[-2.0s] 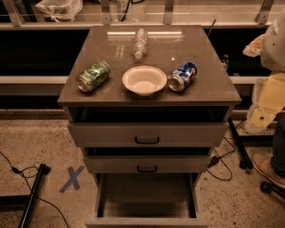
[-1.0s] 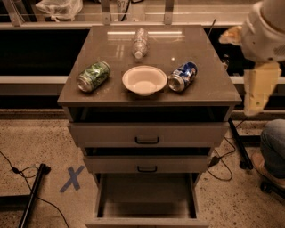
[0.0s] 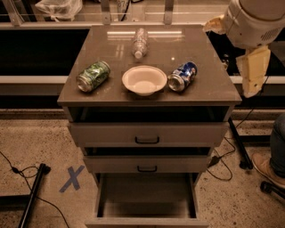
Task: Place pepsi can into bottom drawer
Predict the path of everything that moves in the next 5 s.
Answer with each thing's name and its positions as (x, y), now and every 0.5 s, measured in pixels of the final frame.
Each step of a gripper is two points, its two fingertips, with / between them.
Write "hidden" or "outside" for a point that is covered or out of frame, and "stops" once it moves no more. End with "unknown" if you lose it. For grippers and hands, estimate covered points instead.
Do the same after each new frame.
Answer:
blue pepsi can: (182, 77) (182, 77) (182, 77) (182, 77) (182, 77) (185, 77) (188, 78) (193, 70) (204, 58) (222, 66) (236, 77)
robot gripper with yellow fingers: (204, 30)/(248, 96) (193, 37)/(243, 87) (182, 43)/(238, 77) (177, 53)/(230, 83) (171, 63)/(221, 88) (174, 69)/(209, 89) (176, 76)/(197, 90) (180, 67)/(202, 82) (189, 54)/(212, 73) (209, 57)/(230, 81) (222, 67)/(240, 94)

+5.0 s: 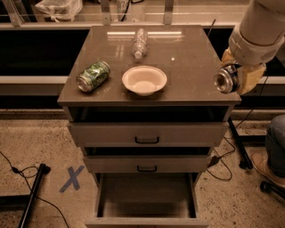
blue pepsi can: (236, 77) (231, 91) (214, 135) (209, 138) (197, 156) (182, 177) (173, 191) (175, 189) (176, 190) (175, 192) (174, 195)
robot gripper with yellow fingers: (222, 67)/(240, 94) (217, 80)/(231, 110) (206, 123)/(213, 155) (202, 126)/(207, 155) (191, 143)/(195, 171) (180, 163)/(178, 190) (173, 176)/(169, 202) (176, 176)/(171, 199) (176, 178)/(171, 200) (174, 181)/(171, 201) (173, 184)/(170, 203)

